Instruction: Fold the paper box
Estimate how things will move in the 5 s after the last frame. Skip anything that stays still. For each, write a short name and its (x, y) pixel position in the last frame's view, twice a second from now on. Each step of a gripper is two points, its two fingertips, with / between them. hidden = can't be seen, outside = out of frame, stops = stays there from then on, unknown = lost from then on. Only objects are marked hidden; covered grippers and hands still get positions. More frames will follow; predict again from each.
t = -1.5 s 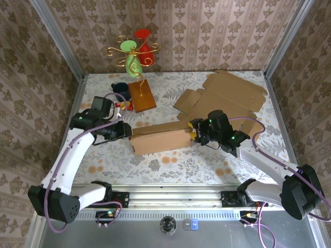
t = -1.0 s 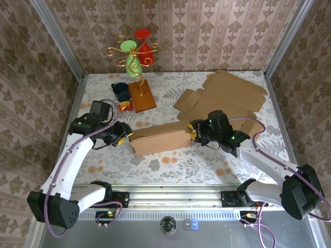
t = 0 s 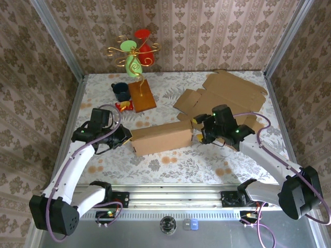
closed brown cardboard box: (161, 138) (161, 137) (160, 136) (159, 136) (157, 143) (155, 148) (152, 150) (142, 146) (131, 140) (121, 139) (123, 141)
robot's left gripper: (130, 138)/(131, 137) (131, 137)/(133, 136) (130, 136)/(132, 135) (125, 136)/(130, 134) (123, 133)/(127, 129) (125, 131)/(129, 128) (140, 134)/(144, 132) (135, 133)/(139, 131) (129, 136)/(133, 134) (126, 135)/(130, 133) (133, 120)/(138, 119)
robot's right gripper: (194, 122)/(197, 135) (193, 118)/(195, 134) (186, 118)/(188, 133) (184, 120)/(186, 133) (182, 132)/(184, 142) (185, 138)/(191, 151) (175, 146)/(182, 155) (159, 144)/(165, 150) (148, 138)/(151, 142) (137, 135)/(141, 139) (144, 133)/(152, 141)

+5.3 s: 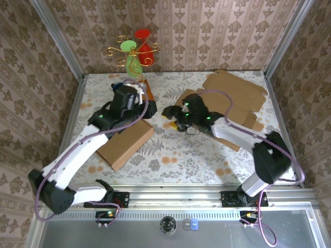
unfolded cardboard box blank: (222, 107) (222, 107) (223, 108) (224, 111) (224, 115) (224, 114) (223, 111) (222, 107) (223, 105) (221, 102) (222, 98)
robot's left gripper: (151, 106)/(155, 105) (182, 108)/(185, 107) (185, 115)/(188, 113) (180, 115)/(184, 110) (179, 117)/(182, 112) (179, 119)/(181, 115) (180, 113)/(180, 113) (180, 108)/(180, 108) (182, 105)/(182, 105) (181, 104)/(181, 104) (179, 107)/(180, 104)
robot's right gripper: (162, 115)/(170, 123) (221, 119)/(225, 128) (214, 127)/(218, 135) (214, 134)/(218, 142) (215, 131)/(220, 140) (216, 126)/(221, 135) (216, 125)/(220, 135) (214, 132)/(215, 144) (214, 125)/(213, 136) (215, 121)/(215, 127) (219, 114)/(219, 115)

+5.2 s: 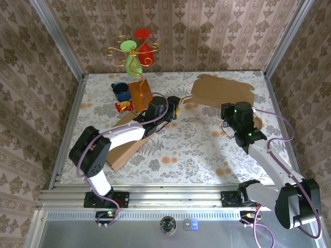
unfolded cardboard box blank: (223, 96) (227, 86) (219, 98) (213, 105) (209, 108) (207, 106) (206, 108) (206, 110) (205, 114) (205, 118) (207, 121)
robot's left gripper: (178, 108)/(180, 100) (156, 99)/(160, 93) (145, 97)/(151, 92) (150, 99)/(157, 95) (149, 111)/(155, 108) (160, 104)/(165, 98) (168, 97)/(171, 91) (170, 99)/(174, 94) (169, 104)/(177, 100) (172, 108)/(181, 106) (154, 116)/(167, 112)
robot's right gripper: (223, 105)/(223, 105) (234, 77)/(234, 78) (228, 68)/(228, 69) (210, 84)/(210, 84) (223, 81)/(223, 81) (229, 82)/(229, 83) (228, 87)/(227, 88) (228, 88)/(227, 89) (227, 89)/(226, 89) (225, 91)/(225, 91) (222, 93)/(222, 94)

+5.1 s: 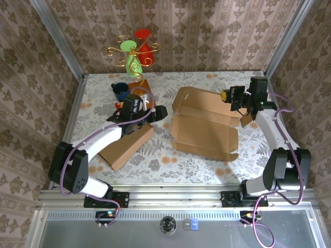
unfolded cardboard box blank: (207, 122) (210, 130) (212, 134) (211, 132) (210, 130) (209, 129) (209, 127) (207, 127) (206, 128) stops
robot's left gripper: (153, 116)/(166, 112) (150, 106)/(166, 106) (152, 110)/(160, 111) (154, 115)/(160, 117) (162, 113)/(169, 116) (168, 114)/(174, 117) (173, 117)/(178, 120) (172, 115)/(178, 119) stops
robot's right gripper: (221, 94)/(221, 94) (215, 97)/(215, 98) (206, 93)/(206, 94) (205, 94)/(205, 94) (205, 95)/(205, 95) (205, 95)/(205, 95) (204, 92)/(205, 92) (202, 94)/(202, 95) (203, 97)/(203, 98) (202, 100)/(202, 100) (202, 101)/(202, 101)

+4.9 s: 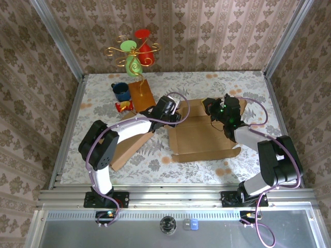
unfolded cardboard box blank: (204, 128) (204, 128) (204, 128) (202, 125) (200, 119) (202, 107) (202, 102) stops
robot's left gripper: (173, 115)/(178, 117) (173, 115)/(179, 117) (174, 114)/(177, 115) (173, 113)/(174, 113) (166, 109)/(167, 109) (166, 103)/(167, 102) (165, 100)/(166, 100) stops
robot's right gripper: (202, 101)/(202, 101) (202, 102)/(202, 102) (202, 102)/(202, 102) (202, 102)/(203, 108) (231, 83)/(235, 94) (249, 70)/(253, 78) (241, 86)/(242, 91) (227, 82)/(229, 89) (228, 81)/(231, 87) (250, 35)/(253, 40) (222, 51)/(223, 55)

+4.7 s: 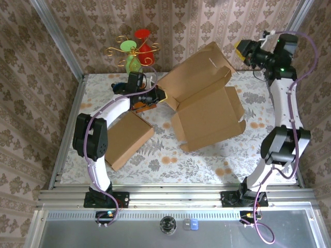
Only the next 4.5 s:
unfolded cardboard box blank: (202, 99) (201, 101) (199, 104) (200, 105) (200, 106) (201, 107) (202, 109) (205, 111) (206, 114) (206, 115)
robot's left gripper: (167, 97)/(167, 97) (166, 100)/(167, 100) (166, 99)/(166, 99) (166, 99)/(166, 98) (166, 100)/(167, 99) (166, 101)/(166, 101) (165, 101)/(166, 101) (166, 102)/(167, 101) (168, 103)/(169, 103) (169, 104)/(169, 103)
robot's right gripper: (234, 44)/(236, 49) (219, 53)/(221, 56) (214, 60)/(217, 62) (212, 70)/(217, 71) (206, 75)/(216, 74) (206, 78)/(217, 75) (212, 79)/(219, 77) (220, 79)/(221, 78) (224, 81)/(224, 80) (222, 82)/(226, 81)

